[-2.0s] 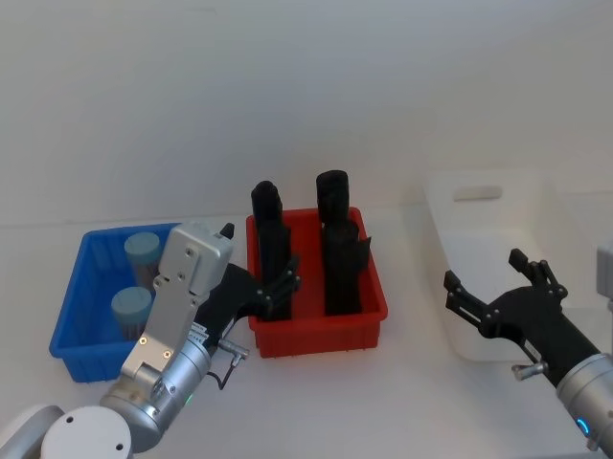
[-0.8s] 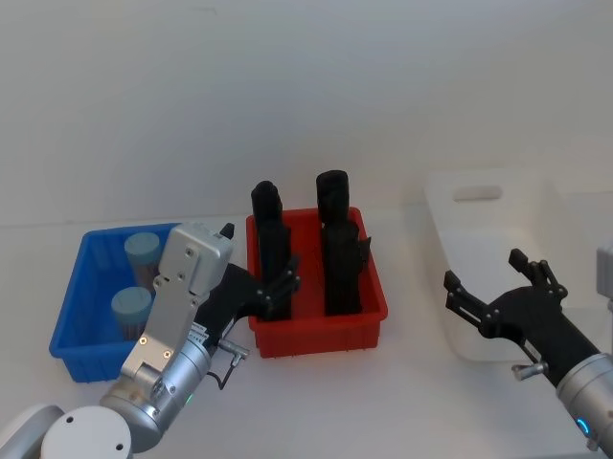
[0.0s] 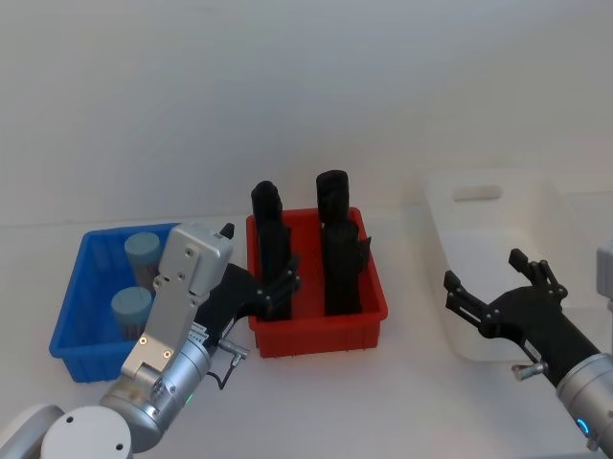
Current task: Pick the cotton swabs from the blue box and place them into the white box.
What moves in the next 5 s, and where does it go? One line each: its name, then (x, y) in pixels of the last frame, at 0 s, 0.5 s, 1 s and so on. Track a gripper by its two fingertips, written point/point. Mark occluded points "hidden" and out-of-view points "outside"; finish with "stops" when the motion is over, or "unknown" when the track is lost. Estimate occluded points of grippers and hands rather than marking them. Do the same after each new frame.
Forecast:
cotton swab jar with blue lid: (134, 315) (134, 315) hidden hidden hidden (134, 315) (134, 315) (134, 315) (133, 313) (139, 296) (161, 270)
robot's left gripper: (229, 232)/(291, 261) (216, 228)/(277, 255) (183, 233)/(242, 253) (142, 248)/(200, 262) (114, 267)/(172, 277) (105, 281)/(161, 287) (105, 288)/(160, 293) (103, 293)/(158, 297) (111, 298)/(148, 300) (117, 278)/(154, 283) (139, 239)/(176, 250)

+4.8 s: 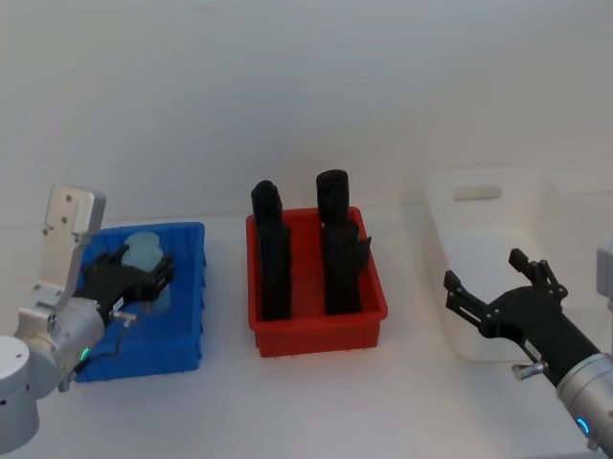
cotton swab jar with blue lid: (148, 278) (180, 257) (210, 259) (240, 260) (259, 261) stops
robot's left gripper: (127, 254)/(165, 262) (161, 228)/(197, 242) (211, 223)/(244, 242) (241, 225)/(273, 246) (249, 226)/(281, 248) (252, 227)/(283, 249) stops
robot's right gripper: (449, 277)/(511, 255) (449, 277)/(511, 255) (449, 277)/(511, 255) (449, 277)/(511, 255) (439, 280)/(501, 256) (387, 295)/(444, 264) (323, 313)/(374, 273) (274, 317)/(322, 273) (248, 311)/(294, 265) (237, 299)/(280, 256) (233, 288)/(264, 257)

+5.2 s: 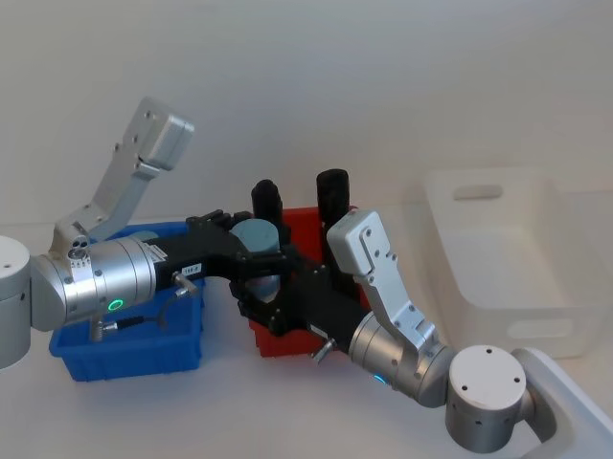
cotton swab jar with blue lid: (258, 261) (267, 259) (300, 254) (381, 236) (462, 217) (476, 229) (474, 250) (471, 270) stops
robot's right gripper: (233, 287)/(264, 256) (244, 284)/(276, 255) (276, 277)/(311, 252) (340, 252)/(379, 233) (431, 227)/(473, 214) (495, 237)/(538, 228) (498, 247)/(548, 239) (489, 245)/(550, 235) (488, 243)/(549, 232) (476, 254)/(538, 240) (457, 270)/(519, 250)

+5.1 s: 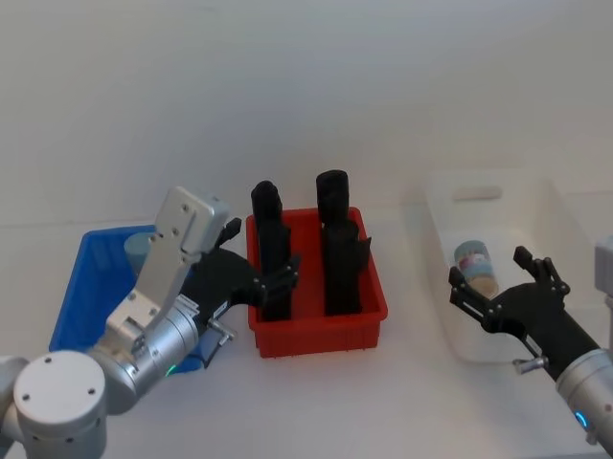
black garbage bag roll: (343, 268) (343, 268) (343, 268) (343, 268) (343, 268) (343, 268) (343, 268) (343, 268) (343, 268) (346, 263) (360, 239)
robot's right gripper: (452, 274)/(515, 253) (448, 278)/(510, 255) (449, 277)/(511, 255) (445, 276)/(506, 254) (424, 274)/(481, 249) (389, 268)/(441, 240) (353, 262)/(401, 233) (330, 260)/(374, 231) (315, 261)/(355, 232) (315, 252)/(338, 236) (321, 234)/(342, 220)

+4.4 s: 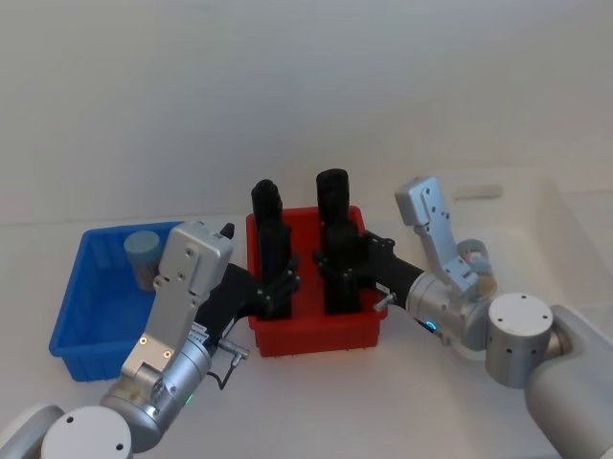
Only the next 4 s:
cotton swab jar with blue lid: (476, 270) hidden hidden (476, 270) (476, 270) (476, 270) (500, 267) (508, 267) (513, 268)
black garbage bag roll: (343, 268) (357, 243) (372, 219) (418, 190) (483, 191) (490, 272) (460, 265) (453, 264) (452, 265)
robot's right gripper: (314, 254)/(340, 235) (319, 240)/(339, 226) (341, 200)/(364, 187) (402, 161)/(430, 151) (466, 162)/(496, 153) (479, 180)/(521, 169) (475, 187)/(535, 171) stops

